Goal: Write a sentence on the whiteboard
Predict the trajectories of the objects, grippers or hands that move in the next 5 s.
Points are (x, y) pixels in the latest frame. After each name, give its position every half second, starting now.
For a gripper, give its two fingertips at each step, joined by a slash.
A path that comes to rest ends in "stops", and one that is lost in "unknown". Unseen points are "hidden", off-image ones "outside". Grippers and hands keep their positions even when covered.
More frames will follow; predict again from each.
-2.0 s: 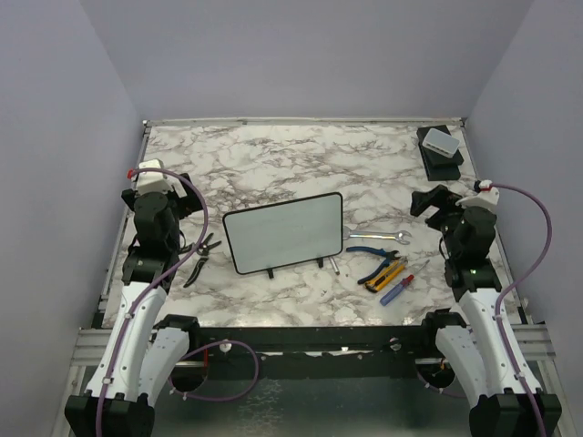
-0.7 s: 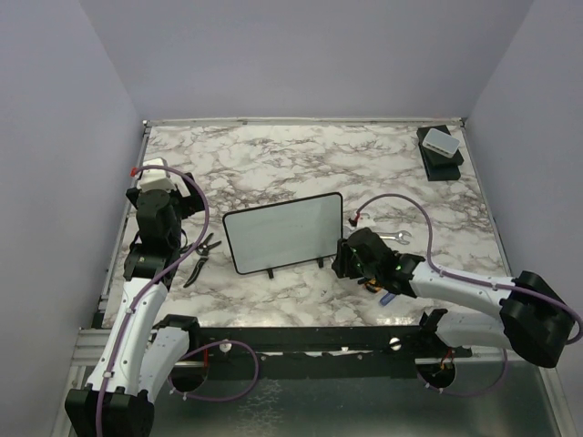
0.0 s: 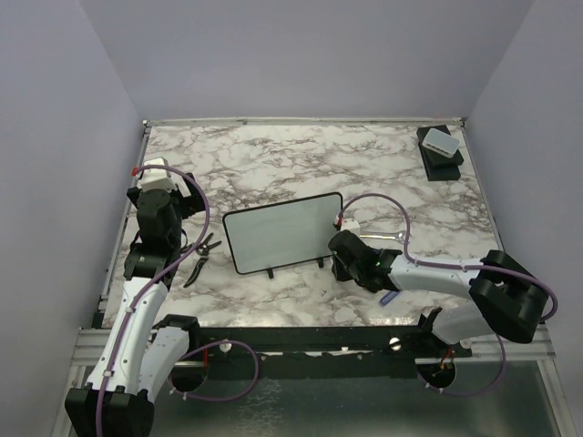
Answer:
white marker pen: hidden (340, 274) hidden (344, 285) (337, 281) (326, 259) (312, 234) (304, 231) (303, 227) (297, 172) (297, 166)
red marker cap: hidden (332, 256) hidden (333, 264) (323, 262) (309, 237) (298, 213) (290, 209) (285, 205) (271, 158) (268, 151)
robot's left gripper: (160, 194)/(194, 186) (159, 194)/(194, 185) (159, 194)/(194, 186) (175, 159)/(213, 157) (267, 193)/(289, 219) (273, 223)/(291, 236) (290, 205)/(297, 202) (286, 202)/(293, 199) (289, 198)/(289, 198) (273, 148)/(273, 148) (270, 143)/(270, 143)
robot's right gripper: (334, 269)/(337, 268) (339, 288)/(350, 286) (336, 279)/(344, 278) (347, 286)/(347, 286) (338, 292)/(338, 292) (330, 263)/(330, 262) (312, 238)/(312, 237) (305, 233)/(305, 233) (302, 228)/(308, 222) (305, 187)/(322, 168) (292, 178)/(302, 164)

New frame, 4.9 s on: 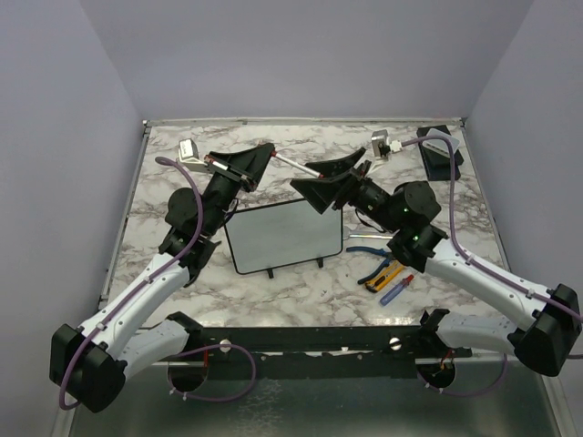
white marker pen: (297, 166) (295, 166) (293, 166) (291, 166) (294, 175) (301, 177) (333, 166) (374, 158) (376, 168) (378, 179) (375, 182)
red marker cap: (269, 151) (267, 152) (265, 153) (264, 154) (269, 161) (241, 149) (231, 142) hidden hidden hidden hidden
robot's left gripper: (270, 143)/(270, 143) (268, 143)/(268, 143) (266, 145)/(266, 144) (265, 146)/(265, 146) (266, 149)/(266, 149) (252, 145)/(252, 145) (223, 130)/(224, 130) (311, 228)/(311, 229) (306, 309)/(306, 309) (303, 311)/(305, 314) (299, 287)/(315, 306)
robot's right gripper: (292, 180)/(304, 165) (287, 168)/(295, 158) (282, 171)/(290, 164) (284, 169)/(288, 166) (290, 173)/(291, 172) (303, 183)/(304, 182) (333, 177)/(335, 177) (380, 159)/(382, 159) (385, 175)/(387, 175) (379, 180)/(381, 180) (376, 183)/(378, 183)

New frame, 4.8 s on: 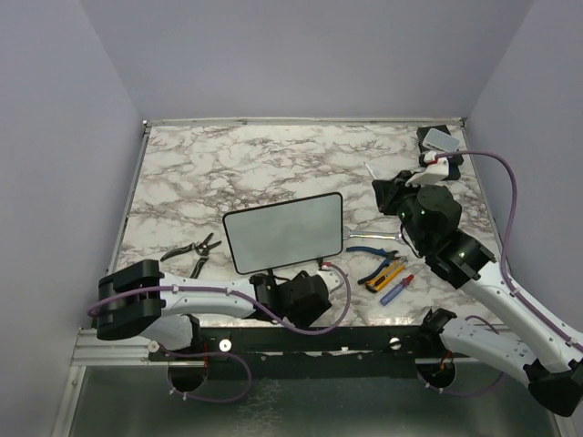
white marker pen: (376, 181) (373, 183) (368, 184) (332, 205) (290, 229) (267, 236) (263, 234) (261, 233) (262, 232) (268, 231) (271, 234)
robot's left gripper: (298, 301)/(310, 318) (302, 218)/(323, 233) (225, 176)/(247, 179) (210, 199)/(232, 200) (217, 219)/(237, 219) (222, 225)/(236, 224) (226, 224)/(235, 224) stops
robot's right gripper: (377, 181)/(379, 181) (376, 185)/(378, 184) (371, 187)/(373, 187) (345, 199)/(346, 198) (291, 234)/(292, 233) (267, 237)/(269, 236) (261, 235)/(262, 234) (261, 235)/(263, 234) (262, 232)/(263, 232) (269, 231)/(271, 230) (272, 235)/(274, 234)

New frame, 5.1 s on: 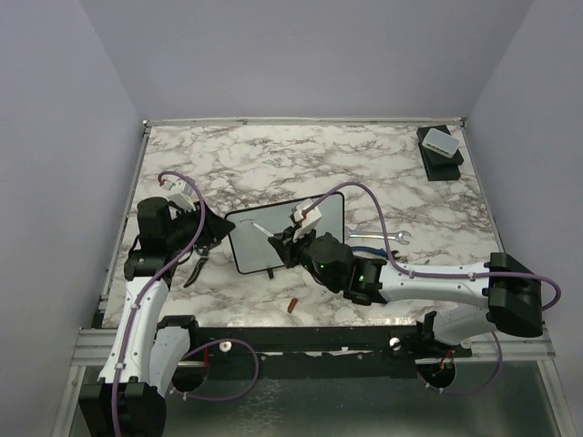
white marker pen: (271, 235) (268, 235) (267, 237) (267, 241) (265, 246) (264, 245) (270, 241) (275, 240) (273, 240) stops
robot's right gripper: (271, 236)/(272, 235) (266, 236)/(268, 235) (265, 234)/(267, 232) (266, 242)/(268, 241) (265, 249)/(266, 247) (259, 245)/(261, 244) (268, 241)/(270, 240) (275, 242)/(277, 241) (273, 241)/(275, 240) (269, 243)/(270, 242) (273, 246)/(275, 245)

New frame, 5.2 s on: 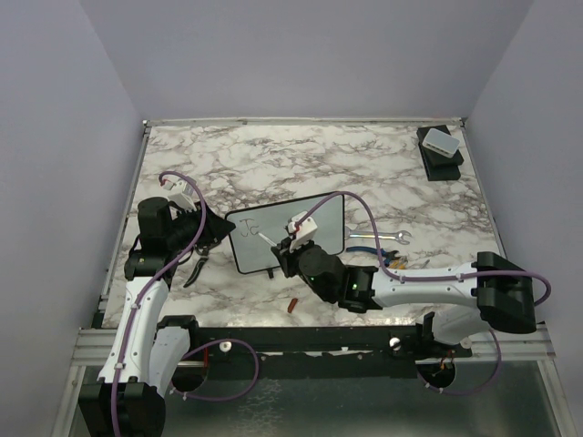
white marker pen: (276, 245) (276, 242) (275, 239) (280, 236) (279, 239) (283, 244) (285, 245) (289, 239) (290, 238) (285, 244) (279, 258)
robot's right gripper: (275, 244)/(277, 243) (275, 241)/(276, 240) (274, 239)/(275, 238) (281, 237)/(283, 236) (278, 238)/(280, 237) (282, 242)/(283, 241) (284, 245)/(286, 244) (289, 240)/(290, 239) (289, 237)/(291, 236) (284, 243)/(286, 243) (277, 257)/(279, 256)

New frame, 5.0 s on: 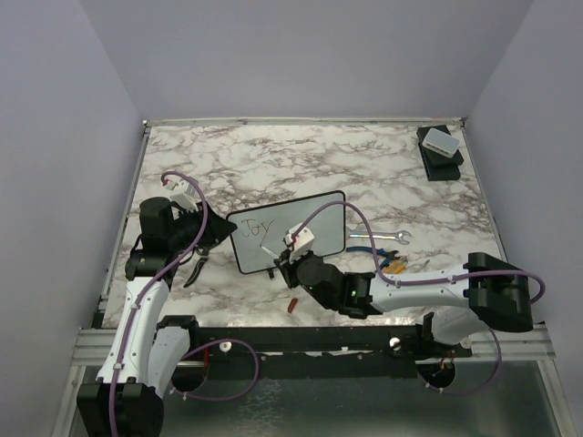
white marker pen: (279, 259) (278, 254) (285, 244) (299, 236) (301, 236) (301, 241) (302, 237) (302, 231) (301, 230) (305, 231) (305, 235)
robot's right gripper: (277, 257)/(278, 256) (276, 254)/(278, 253) (284, 247)/(286, 246) (300, 237)/(302, 236) (300, 236)/(302, 236) (300, 242)/(302, 241) (302, 237)/(304, 236) (301, 231)/(302, 230) (300, 230)/(301, 229) (305, 230)/(307, 230) (305, 235)/(307, 234)

